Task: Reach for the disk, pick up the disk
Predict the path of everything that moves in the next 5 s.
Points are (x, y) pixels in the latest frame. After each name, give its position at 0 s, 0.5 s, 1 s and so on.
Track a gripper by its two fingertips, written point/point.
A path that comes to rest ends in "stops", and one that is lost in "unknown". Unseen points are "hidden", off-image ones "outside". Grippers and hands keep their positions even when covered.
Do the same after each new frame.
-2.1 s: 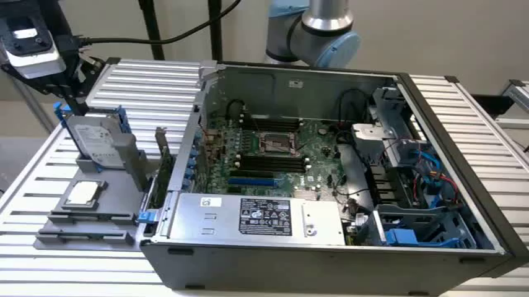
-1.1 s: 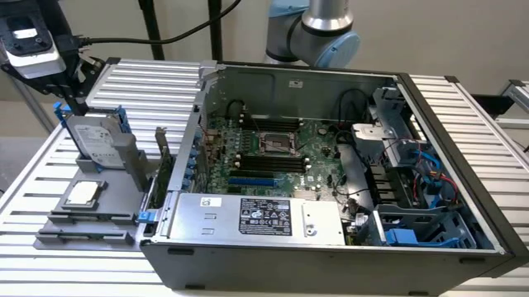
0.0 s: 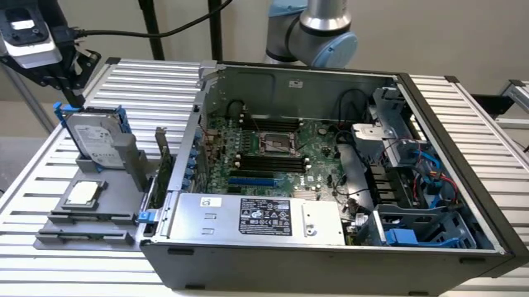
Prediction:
black robot gripper: (75, 107)/(81, 106) (68, 101)/(74, 100) (64, 99)/(71, 97) stops

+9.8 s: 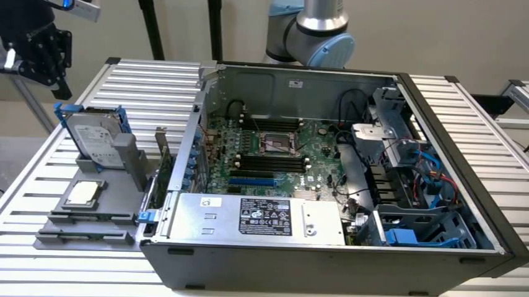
black robot gripper: (62, 99)/(67, 97) (63, 100)/(68, 97) (62, 102)/(70, 95) (62, 106)/(73, 96) (63, 111)/(76, 97) (64, 116)/(79, 98) (66, 119)/(81, 102) (69, 123)/(83, 105) (72, 127)/(86, 109) (74, 130)/(88, 112) (75, 133)/(89, 115)

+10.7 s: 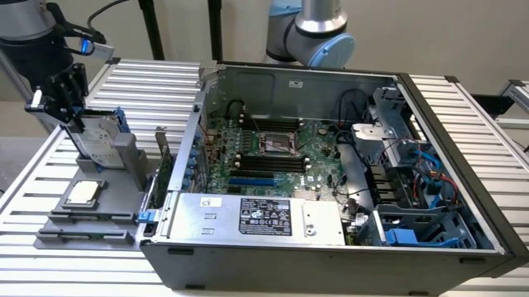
hard disk in blue caddy: (103, 140) (101, 137) (99, 132) (96, 125) (91, 116) (85, 105) (85, 95) (86, 84) (88, 73) (90, 64) (100, 61)
black robot gripper: (77, 132)/(83, 123) (75, 129)/(81, 120) (72, 124)/(78, 115) (67, 115)/(73, 106) (61, 104)/(67, 95) (55, 93)/(61, 85) (54, 81)/(60, 73) (55, 69)/(61, 61) (56, 57)/(62, 50) (59, 47)/(65, 40) (68, 44)/(74, 37)

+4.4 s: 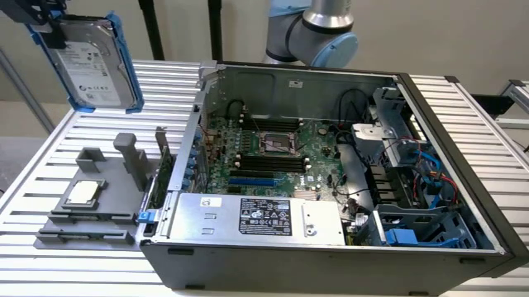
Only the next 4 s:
hard disk in blue caddy: (88, 64) (98, 62) (108, 60) (118, 57) (130, 56) (143, 54) (159, 54) (176, 55) (194, 56)
black robot gripper: (57, 48)/(63, 40) (67, 45)/(72, 38) (76, 42)/(81, 35) (85, 39)/(91, 32) (97, 37)/(102, 30) (112, 35)/(116, 27) (129, 35)/(132, 27) (147, 35)/(150, 28) (166, 38)/(169, 30)

